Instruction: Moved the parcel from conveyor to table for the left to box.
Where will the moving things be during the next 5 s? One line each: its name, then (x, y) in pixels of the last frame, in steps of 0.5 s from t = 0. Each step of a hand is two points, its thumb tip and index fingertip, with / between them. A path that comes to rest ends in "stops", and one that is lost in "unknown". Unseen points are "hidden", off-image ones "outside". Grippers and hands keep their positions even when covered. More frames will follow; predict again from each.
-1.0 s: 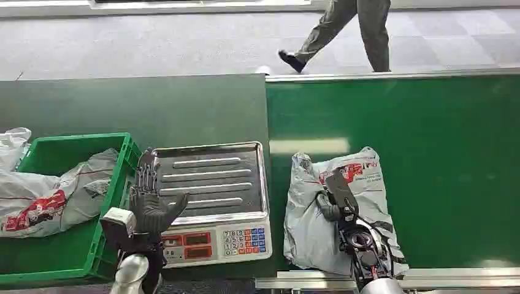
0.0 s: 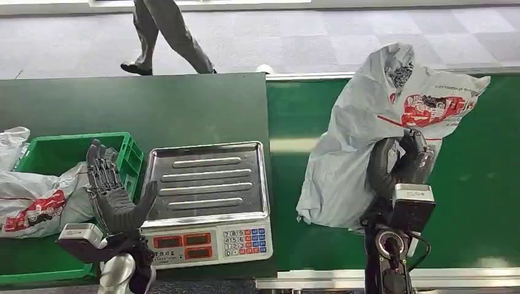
grey plastic parcel with red and black print: (378, 136) (305, 111) (272, 149) (249, 172) (227, 185) (224, 191) stops
white plastic parcel with red logo: hidden hidden hidden hidden hidden (518, 199) (515, 195) (513, 192) (511, 188) (508, 189) (506, 190)
left robot hand: (154, 183)/(111, 150) (122, 171)/(70, 145) (114, 175)/(61, 147) (122, 175)/(74, 146) (135, 169)/(89, 141) (144, 166)/(101, 138) (141, 169)/(97, 142) (138, 172)/(94, 146) (135, 175)/(90, 149) (159, 192)/(116, 153) (192, 207)/(156, 160)
right robot hand: (390, 141)/(404, 136) (276, 116)/(275, 102) (243, 146)/(238, 136) (216, 185)/(210, 178) (195, 201)/(188, 193) (197, 210)/(171, 188) (214, 192)/(212, 157) (232, 174)/(253, 126) (250, 155)/(293, 95) (317, 152)/(367, 113) (324, 163)/(365, 131)

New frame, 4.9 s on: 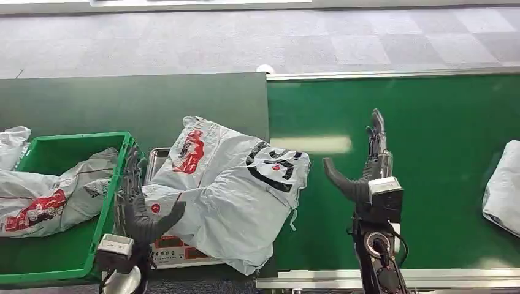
grey plastic parcel with red and black print: (223, 192) (223, 192) (224, 190) (224, 188) (223, 188) (214, 181) (186, 162) (149, 148) (107, 136) (84, 149) (61, 161)
white plastic parcel with red logo: (506, 189) (504, 191) (501, 192) (499, 193) (496, 193) (493, 194) (490, 195) (486, 196) (482, 197) (477, 197) (472, 198)
left robot hand: (183, 202)/(141, 157) (227, 227)/(214, 175) (231, 234)/(227, 183) (234, 238)/(237, 191) (230, 229)/(234, 196) (214, 213)/(208, 194) (182, 195)/(170, 177) (157, 182)/(146, 164) (138, 172)/(132, 153) (112, 173)/(103, 158) (87, 174)/(74, 164)
right robot hand: (327, 160)/(369, 128) (311, 173)/(350, 143) (309, 180)/(347, 148) (307, 186)/(344, 153) (308, 186)/(344, 153) (310, 185)/(347, 153) (312, 184)/(350, 153) (314, 185)/(353, 155) (317, 188)/(355, 159) stops

